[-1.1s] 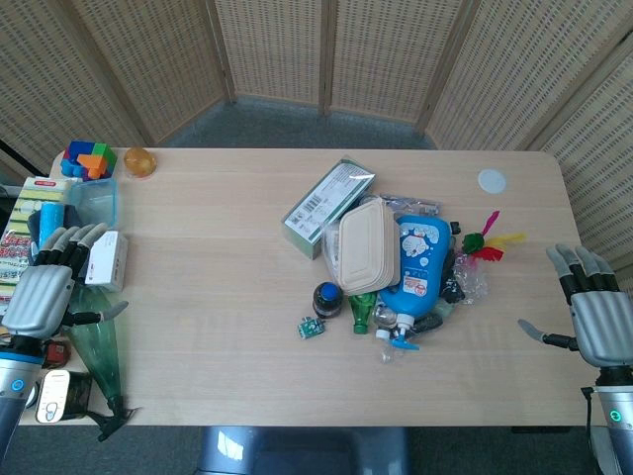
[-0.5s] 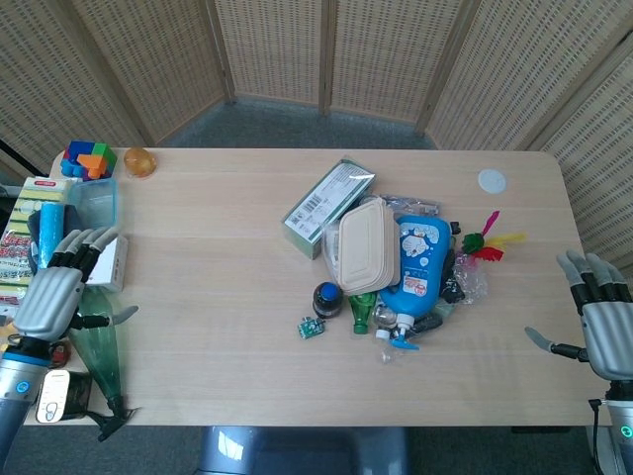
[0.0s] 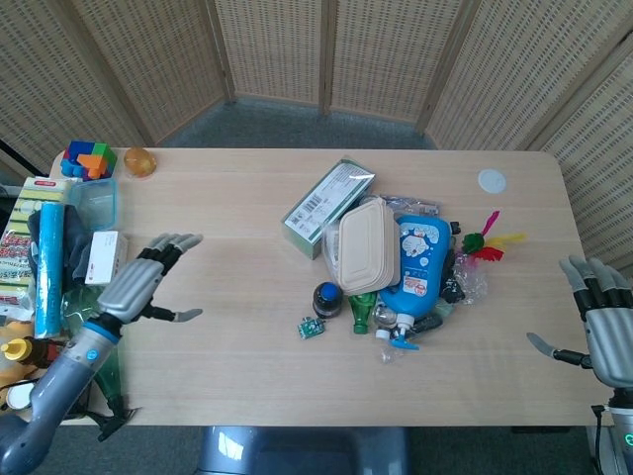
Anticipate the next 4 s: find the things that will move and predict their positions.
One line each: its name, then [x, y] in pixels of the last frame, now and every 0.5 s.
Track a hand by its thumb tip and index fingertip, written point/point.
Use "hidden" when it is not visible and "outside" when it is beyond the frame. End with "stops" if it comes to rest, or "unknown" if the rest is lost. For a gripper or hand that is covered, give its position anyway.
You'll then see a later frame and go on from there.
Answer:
cola bottle with blue cap: [327, 300] [327, 300] [327, 300] [327, 299] [324, 295] [308, 281] [288, 256] [277, 226] [271, 209]
beige lidded food container: [368, 246] [368, 246] [368, 246] [370, 253] [373, 265] [373, 274] stops
left robot hand: [203, 311]/[203, 237] [276, 316]/[286, 249] [312, 319]/[320, 253] [328, 317]/[335, 264] [331, 311]/[337, 271] [315, 297]/[325, 263] [295, 273]/[308, 238] [287, 245]/[300, 207] [282, 228]/[296, 189]
right robot hand: [527, 333]/[562, 260] [544, 341]/[582, 267] [555, 346]/[594, 272] [559, 348]/[602, 274] [561, 349]/[606, 274] [554, 346]/[597, 272] [546, 344]/[586, 270] [543, 342]/[583, 268] [542, 340]/[582, 267]

